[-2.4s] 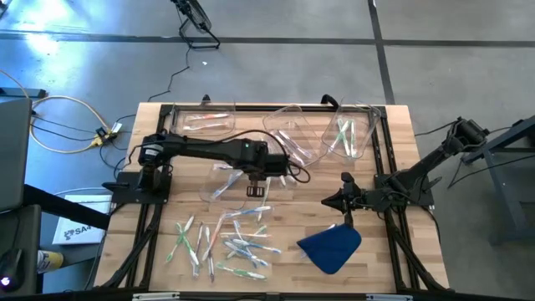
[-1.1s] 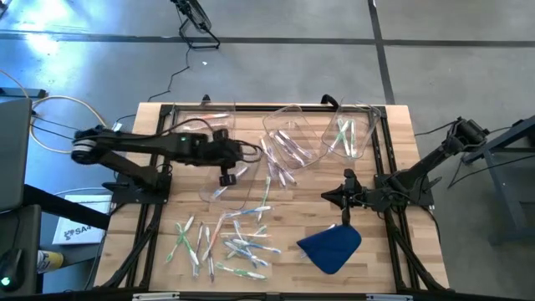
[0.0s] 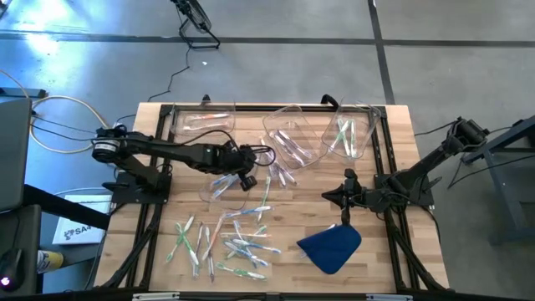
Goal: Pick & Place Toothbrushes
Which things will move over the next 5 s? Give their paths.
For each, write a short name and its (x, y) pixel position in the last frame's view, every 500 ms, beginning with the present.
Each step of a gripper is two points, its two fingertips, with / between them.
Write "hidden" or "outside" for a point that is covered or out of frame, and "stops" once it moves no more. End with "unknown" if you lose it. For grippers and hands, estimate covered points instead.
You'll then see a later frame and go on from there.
robot's left gripper: (251, 164)/(251, 164) (249, 164)/(249, 164) (246, 163)/(248, 166) (249, 161)/(251, 167) (262, 155)/(262, 162) (265, 191)/(262, 197) (258, 219)/(254, 225) (261, 219)/(257, 226) (261, 236)/(256, 242) (262, 253)/(256, 258) (256, 259)/(251, 265)

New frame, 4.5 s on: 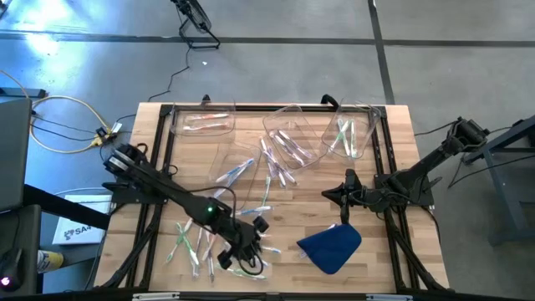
blue and white toothbrush: (257, 246) (257, 246) (257, 246) (257, 246) (257, 246) (257, 245) (260, 245) (263, 244) (267, 243) stops
robot's left gripper: (262, 253)/(256, 258) (256, 259)/(251, 265) (259, 256)/(254, 261) (259, 257)/(254, 263) (258, 257)/(253, 262) (256, 259)/(254, 261) (255, 263)/(254, 264) (261, 256)/(260, 257) (265, 249)/(264, 250) stops

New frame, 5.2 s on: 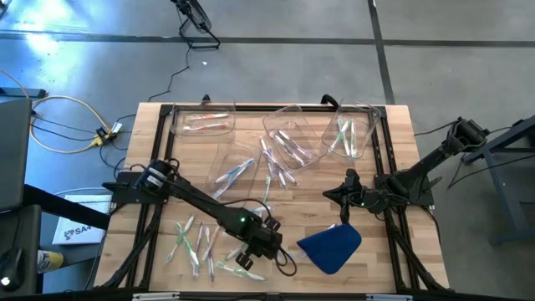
blue and white toothbrush: hidden hidden hidden hidden hidden hidden (263, 237) (255, 221) (246, 204) (239, 190) (232, 176)
robot's left gripper: (267, 250)/(266, 251) (267, 252)/(266, 253) (268, 250)/(266, 253) (271, 253)/(267, 258) (271, 254)/(267, 258) (269, 255)/(269, 256) (275, 235)/(275, 235) (276, 204)/(276, 204) (251, 179)/(251, 179) (249, 169)/(249, 169) (244, 161)/(244, 161)

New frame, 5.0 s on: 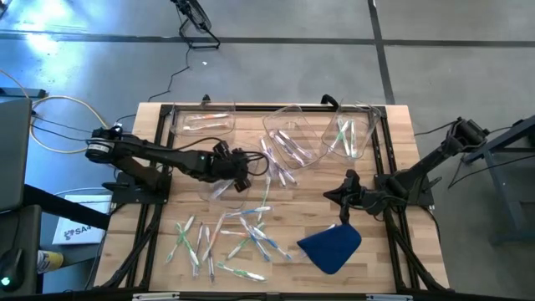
robot's left gripper: (244, 161)/(244, 161) (242, 159)/(244, 162) (242, 159)/(244, 162) (243, 161)/(244, 164) (243, 161)/(244, 164) (243, 159)/(245, 163) (243, 159)/(245, 162) (252, 160)/(253, 163) (251, 177)/(250, 181) (251, 178)/(251, 182) (254, 185)/(253, 189)

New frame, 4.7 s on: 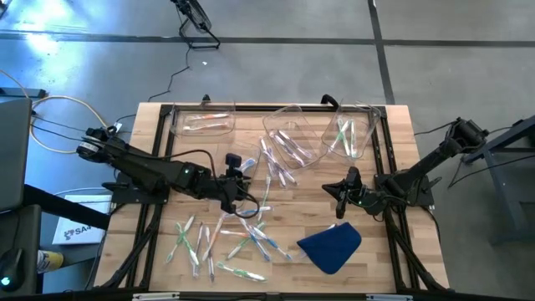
robot's left gripper: (251, 178)/(251, 182) (255, 199)/(254, 203) (249, 226)/(247, 230) (249, 225)/(247, 230) (250, 222)/(248, 226) (257, 229)/(256, 233) (256, 242)/(256, 243) (243, 248)/(243, 248) (235, 247)/(235, 248) (235, 247)/(235, 248) (237, 247)/(238, 253)

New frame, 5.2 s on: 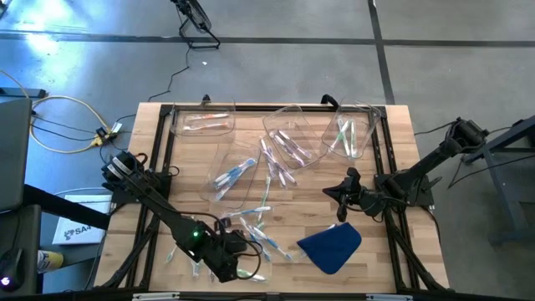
green and white toothbrush: (246, 242) (246, 242) (246, 242) (246, 242) (246, 242) (246, 241) (246, 239) (246, 238) (247, 237) (248, 237) (251, 232)
robot's left gripper: (240, 248)/(240, 256) (241, 250)/(242, 258) (233, 251)/(236, 259) (234, 251)/(236, 258) (235, 251)/(237, 258) (233, 249)/(236, 256) (232, 247)/(235, 254) (234, 243)/(237, 250) (234, 243)/(237, 250) (235, 246)/(236, 249) (239, 241)/(239, 242)

